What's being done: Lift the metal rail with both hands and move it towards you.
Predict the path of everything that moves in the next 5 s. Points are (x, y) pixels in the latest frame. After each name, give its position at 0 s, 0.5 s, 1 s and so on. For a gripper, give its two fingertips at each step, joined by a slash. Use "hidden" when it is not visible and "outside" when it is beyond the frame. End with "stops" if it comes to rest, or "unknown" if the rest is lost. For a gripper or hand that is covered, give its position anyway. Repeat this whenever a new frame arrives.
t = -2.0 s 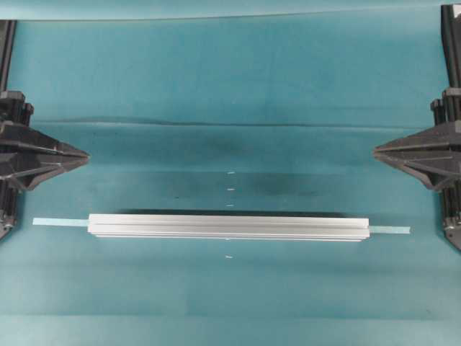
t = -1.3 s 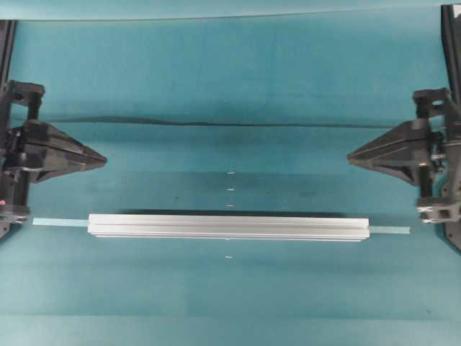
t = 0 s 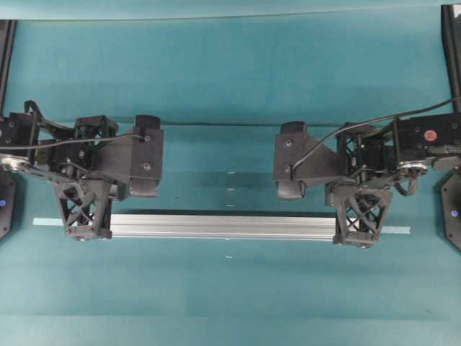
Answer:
silver metal rail: (228, 227) (228, 227) (228, 227) (228, 227) (228, 227) (228, 227) (228, 227) (228, 227) (228, 226) (228, 224) (228, 217)
robot's left gripper: (145, 196)/(145, 196) (145, 178)/(141, 217) (145, 176)/(141, 228) (149, 191)/(146, 241) (150, 197)/(148, 246) (152, 204)/(150, 251) (155, 206)/(152, 252) (157, 221)/(155, 245) (158, 226)/(157, 242) (158, 226)/(157, 241) (149, 214)/(148, 231)
robot's right gripper: (326, 206)/(326, 206) (322, 234)/(320, 197) (327, 246)/(322, 196) (325, 248)/(320, 199) (324, 249)/(321, 202) (321, 251)/(319, 205) (319, 251)/(317, 207) (319, 242)/(319, 217) (319, 239)/(319, 221) (318, 243)/(319, 224) (327, 235)/(328, 214)

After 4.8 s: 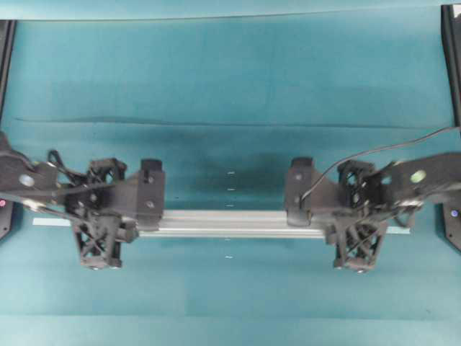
silver metal rail: (228, 223) (228, 204) (228, 180) (228, 163) (228, 164) (231, 175) (233, 186) (232, 193) (231, 200) (230, 206) (230, 209)
robot's left gripper: (154, 220)/(152, 236) (138, 198)/(136, 217) (116, 169)/(114, 191) (109, 154)/(107, 177) (109, 151)/(108, 175) (129, 156)/(128, 177) (146, 177)/(146, 195) (148, 187)/(148, 203) (154, 192)/(153, 208) (160, 197)/(160, 212) (158, 202)/(158, 216)
robot's right gripper: (323, 240)/(324, 220) (339, 225)/(340, 202) (365, 208)/(366, 181) (369, 196)/(371, 166) (369, 196)/(371, 166) (355, 196)/(356, 170) (339, 209)/(340, 187) (326, 218)/(327, 198) (320, 222)/(321, 203) (322, 225)/(323, 207) (320, 230)/(320, 212)

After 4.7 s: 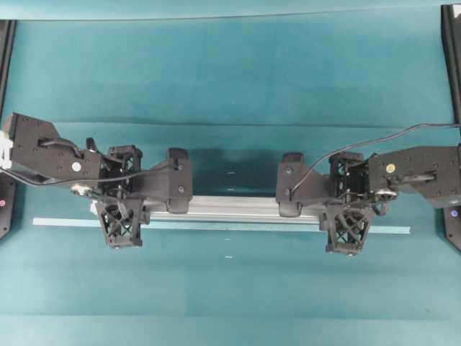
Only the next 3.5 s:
robot's left gripper: (159, 200)/(158, 215) (157, 202)/(156, 217) (158, 203)/(157, 218) (158, 203)/(158, 218) (160, 205)/(159, 220) (159, 195)/(158, 231) (159, 188)/(157, 234) (157, 170)/(154, 222)
robot's right gripper: (321, 228)/(321, 209) (318, 230)/(318, 212) (317, 230)/(318, 212) (317, 227)/(317, 208) (317, 226)/(317, 208) (315, 238)/(316, 196) (308, 236)/(310, 193) (303, 213)/(306, 166)

